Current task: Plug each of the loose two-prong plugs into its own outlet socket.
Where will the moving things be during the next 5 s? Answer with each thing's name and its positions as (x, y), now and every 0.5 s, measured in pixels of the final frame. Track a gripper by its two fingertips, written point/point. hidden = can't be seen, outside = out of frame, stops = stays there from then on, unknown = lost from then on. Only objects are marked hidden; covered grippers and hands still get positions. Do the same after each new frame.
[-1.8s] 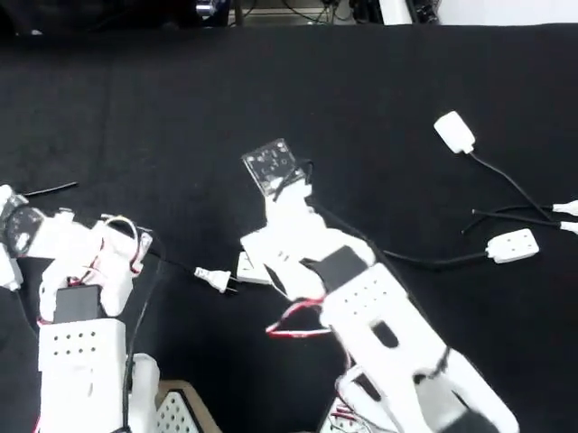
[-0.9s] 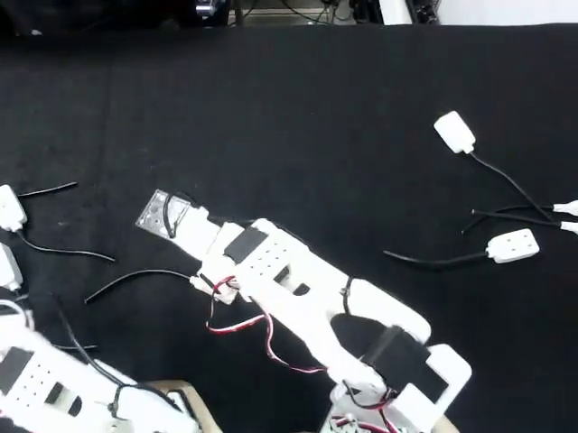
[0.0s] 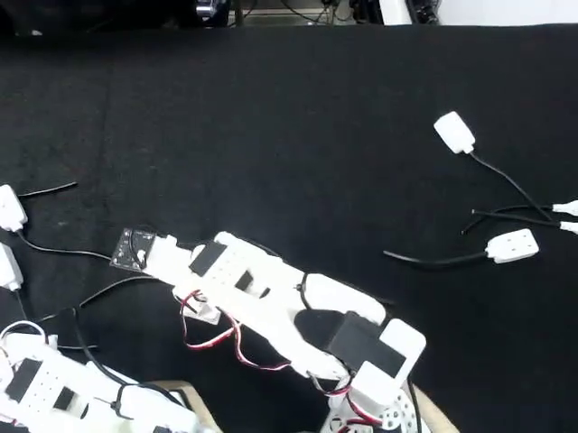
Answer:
white two-prong plug: (190, 297) (189, 297) hidden (229, 217) (247, 191) (242, 185) (227, 197) (231, 200) (246, 197) (258, 194) hidden
left gripper: outside outside outside (68, 225)/(77, 221) (172, 203)/(178, 202) (209, 187)/(214, 186) (233, 207)/(240, 206) (247, 214)/(255, 217) (254, 214)/(263, 221) (261, 216)/(271, 226) (265, 228)/(273, 235)
right gripper: (198, 305)/(205, 292) (196, 304)/(202, 293) (212, 245)/(220, 235) (225, 228)/(237, 215) (241, 201)/(255, 188) (236, 196)/(252, 182) (222, 209)/(238, 194) (224, 212)/(241, 196) (239, 208)/(256, 192) (250, 212)/(267, 196) (248, 244)/(264, 229)

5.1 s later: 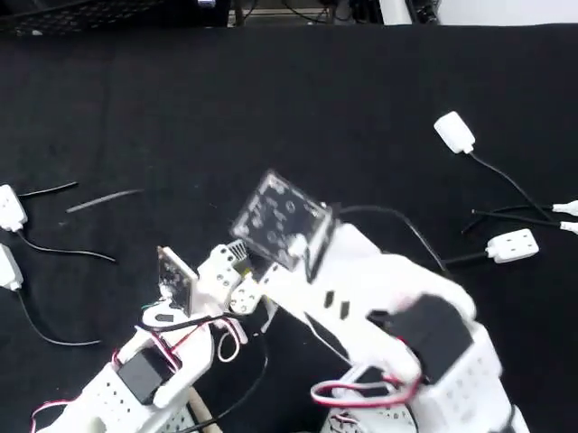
white two-prong plug: hidden (259, 244) (265, 225) (253, 193) (264, 198) (272, 203) (280, 208) (279, 212) (267, 214) (234, 194) (225, 168)
left gripper: (266, 230)/(274, 236) (278, 217)/(284, 220) (281, 249)/(288, 257) (284, 245)/(292, 254) (285, 240)/(298, 252) (285, 238)/(298, 250) (285, 236)/(298, 248) (276, 228)/(286, 238) (269, 222)/(277, 229) (254, 213)/(264, 219) (180, 198)/(187, 200)
right gripper: (247, 251)/(263, 235) (255, 253)/(269, 237) (258, 237)/(275, 222) (247, 205)/(261, 191) (257, 209)/(272, 197) (266, 214)/(280, 203) (274, 219)/(289, 209) (275, 222)/(289, 212) (275, 224)/(289, 213) (280, 223)/(299, 210) (277, 215)/(299, 202)

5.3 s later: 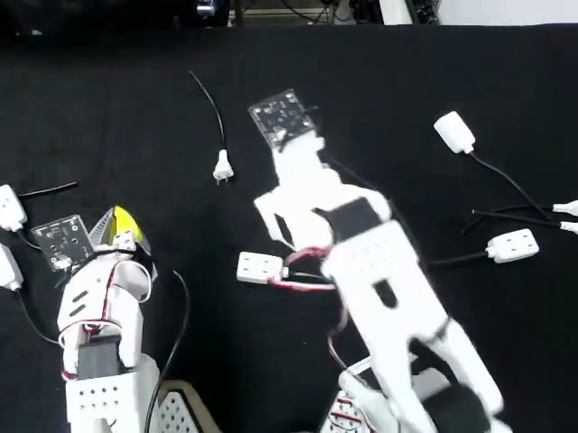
white two-prong plug: (223, 168) hidden hidden hidden hidden (222, 167) hidden hidden hidden hidden (211, 164)
left gripper: (113, 207)/(117, 206) (113, 213)/(117, 211) (114, 217)/(118, 216) (115, 219)/(119, 218) (115, 219)/(119, 218) (115, 219)/(119, 218) (144, 207)/(149, 206) (190, 193)/(195, 193) (200, 186)/(207, 187) (200, 182)/(209, 182) (203, 179)/(213, 180)
right gripper: (267, 207)/(294, 194) (229, 181)/(255, 169) (213, 172)/(238, 161) (213, 172)/(234, 164) (215, 173)/(231, 165) (217, 170)/(230, 162) (207, 144)/(219, 137) (200, 145)/(212, 138) (200, 153)/(213, 146) (202, 161)/(215, 153) (203, 169)/(216, 161)

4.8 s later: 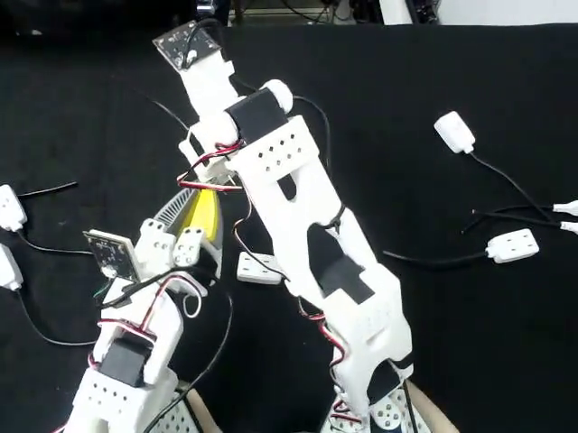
white two-prong plug: (211, 164) hidden hidden hidden hidden (290, 322) stops
left gripper: (201, 179)/(210, 180) (207, 181)/(217, 182) (213, 183)/(223, 184) (196, 184)/(205, 185) (145, 184)/(151, 184) (115, 187)/(119, 186) (115, 192)/(120, 192) stops
right gripper: (203, 166)/(216, 158) (204, 174)/(217, 166) (204, 183)/(218, 173) (218, 192)/(234, 182) (254, 202)/(271, 194) (271, 225)/(290, 217) (265, 269)/(284, 259) (271, 308)/(290, 296) (281, 322)/(301, 311) stops

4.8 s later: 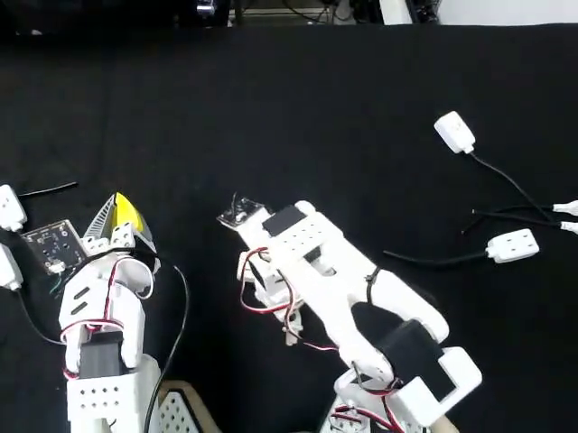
white two-prong plug: (290, 322) (288, 323) (293, 330) (285, 305) (294, 310) (296, 311) (294, 311) (291, 311) (289, 310) (289, 304) (296, 302)
white outlet socket: (261, 269) (261, 269) (244, 276) stops
right gripper: (283, 320)/(302, 313) (280, 317)/(297, 309) (283, 319)/(296, 313) (276, 300)/(292, 292) (281, 309)/(300, 301) (283, 316)/(302, 306) (282, 316)/(301, 307) (282, 316)/(298, 307) (281, 314)/(296, 305) (281, 305)/(295, 297) (287, 300)/(301, 293)

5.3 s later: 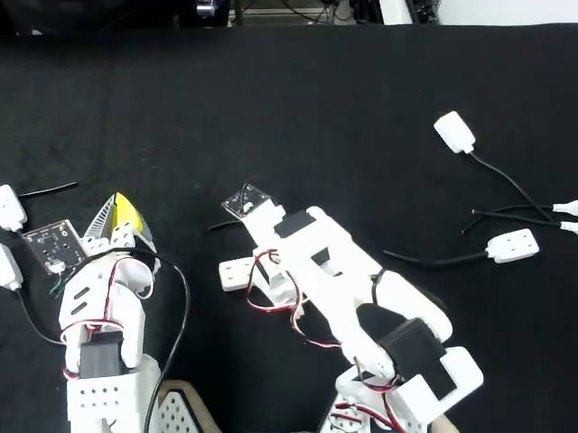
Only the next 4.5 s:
white two-prong plug: (296, 306) (291, 308) (267, 273) (242, 235) (238, 213) (243, 207) (247, 226) (262, 214) (252, 225) (242, 235)
left gripper: (115, 193)/(119, 192) (115, 193)/(119, 192) (148, 197)/(154, 196) (184, 201)/(191, 201) (238, 226)/(246, 229) (245, 230)/(253, 233) (238, 222)/(244, 225) (234, 218)/(239, 220) (235, 220)/(241, 222) (237, 222)/(243, 224)
right gripper: (288, 303)/(303, 296) (284, 307)/(297, 300) (260, 275)/(274, 267) (236, 241)/(249, 232) (234, 222)/(247, 213) (238, 216)/(252, 207) (241, 235)/(255, 226) (256, 223)/(270, 214) (247, 233)/(261, 223) (238, 243)/(251, 232)

